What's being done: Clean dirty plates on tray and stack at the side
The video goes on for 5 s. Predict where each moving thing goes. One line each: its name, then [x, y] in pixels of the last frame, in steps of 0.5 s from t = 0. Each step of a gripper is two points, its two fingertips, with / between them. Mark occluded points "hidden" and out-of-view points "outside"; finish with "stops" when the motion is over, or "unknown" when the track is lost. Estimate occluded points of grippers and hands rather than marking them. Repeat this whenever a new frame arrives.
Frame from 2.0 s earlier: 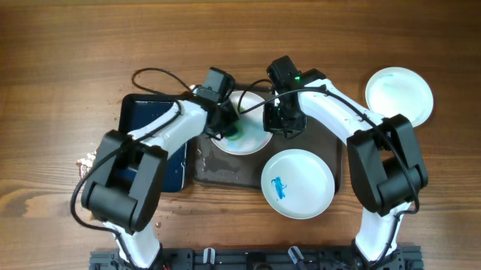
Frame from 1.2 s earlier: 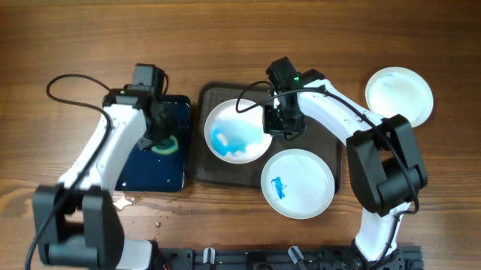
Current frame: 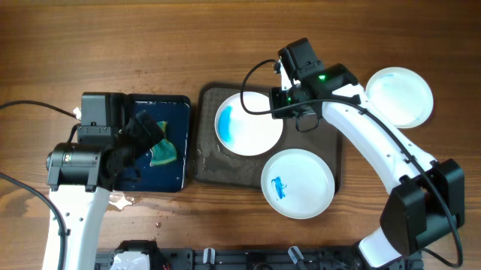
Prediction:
white plate: [249, 124] [248, 123] [245, 118] [235, 118] [189, 126] [163, 103] [152, 94] [175, 112] [331, 110] [403, 105] [385, 97]
robot's left gripper: [118, 154]/[153, 128] [118, 154]/[153, 128] [116, 154]/[151, 128] [82, 153]/[109, 120] [66, 166]/[86, 129] [70, 168]/[89, 131] [70, 168]/[89, 131] [71, 168]/[90, 131] [72, 167]/[91, 130] [74, 166]/[92, 130] [111, 150]/[136, 124]
robot's right gripper: [279, 108]/[279, 108] [274, 121]/[286, 122] [278, 118]/[278, 118] [279, 115]/[279, 115] [213, 102]/[213, 102] [176, 79]/[177, 79] [148, 77]/[148, 76] [188, 89]/[188, 89] [401, 72]/[401, 72] [419, 120]/[420, 121] [378, 83]/[390, 89]

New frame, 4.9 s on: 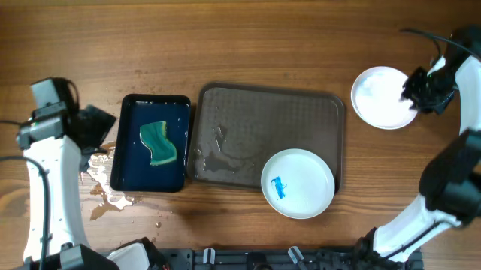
green and yellow sponge: [159, 143] [160, 148] [160, 148] [160, 148] [161, 150] [164, 150] hidden [207, 138] [270, 151] [278, 149] [268, 142]
pale blue-white plate: [298, 184] [298, 184] [295, 160] [286, 152] [280, 149] stops
robot's left gripper: [85, 157]/[105, 125] [133, 152]/[163, 131] [135, 150]/[163, 129] [136, 150]/[164, 129] [141, 145]/[159, 132] [164, 145]/[164, 145] [161, 126]/[162, 126] [175, 126]/[175, 126] [277, 147]/[277, 147] [255, 153]/[256, 153] [290, 158]/[290, 158]
robot's right gripper: [401, 98]/[409, 105] [329, 163]/[339, 166] [321, 179]/[321, 180] [315, 149]/[323, 153] [310, 158]/[311, 158] stops

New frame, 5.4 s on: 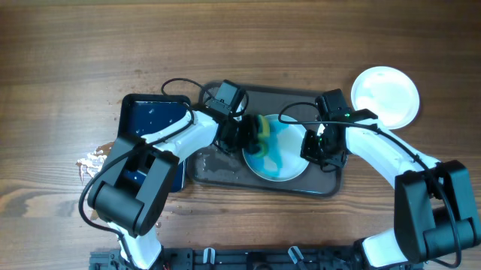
green and yellow sponge: [260, 136] [260, 134] [266, 137] [245, 140] [181, 144] [156, 146] [153, 141] [151, 140] hidden hidden [151, 140]
pale blue-white plate: [277, 148] [277, 147] [277, 148] [277, 149] [277, 149] [277, 130] [254, 121] [189, 122] [152, 112] [152, 119] [224, 91]
robot's left gripper: [254, 141]/[254, 141] [279, 149]/[279, 149] [281, 164]/[281, 164] [257, 142]/[257, 142] [159, 135]/[159, 135] [132, 144]/[163, 121] [111, 144]/[144, 119] [61, 175]/[76, 135] [69, 176]/[83, 138] [73, 175]/[86, 136] [76, 174]/[89, 135]
robot's right gripper: [309, 159]/[309, 159] [310, 161]/[310, 161] [310, 161]/[310, 161] [310, 161]/[310, 162] [310, 161]/[310, 161] [311, 151]/[311, 151] [303, 122]/[304, 122] [211, 103]/[211, 102] [150, 84]/[150, 84] [137, 84]/[137, 84] [222, 72]/[222, 72]

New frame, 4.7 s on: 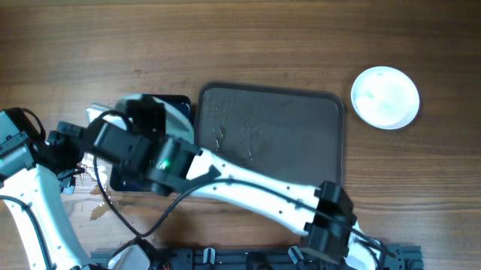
pale blue-white plate: [155, 123] [271, 70] [399, 107] [389, 99] stops
robot's left gripper: [73, 175]/[86, 137] [90, 164]/[107, 129] [115, 147]/[138, 117] [115, 147]/[138, 117] [116, 150]/[138, 119] [116, 140]/[145, 117] [102, 100]/[155, 96] [49, 223]/[108, 218] [50, 226]/[109, 221] [50, 224]/[109, 219] [101, 140]/[147, 143]
robot's right gripper: [148, 98]/[148, 97] [314, 65]/[314, 65] [430, 127]/[431, 127] [401, 104]/[419, 118] [389, 120]/[389, 120] [363, 74]/[383, 79] [385, 102]/[433, 97] [398, 133]/[459, 133] [395, 142]/[455, 142] stops

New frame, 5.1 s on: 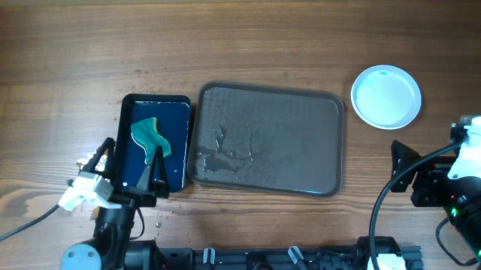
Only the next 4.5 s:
robot's left gripper: [111, 138]/[155, 144] [135, 134]/[169, 140] [145, 145]/[175, 145] stops
robot's right gripper: [395, 143]/[455, 143] [395, 143]/[455, 143] [395, 143]/[455, 143] [399, 136]/[461, 136] [369, 137]/[416, 136] [356, 131]/[394, 129] [345, 137]/[380, 137] stops

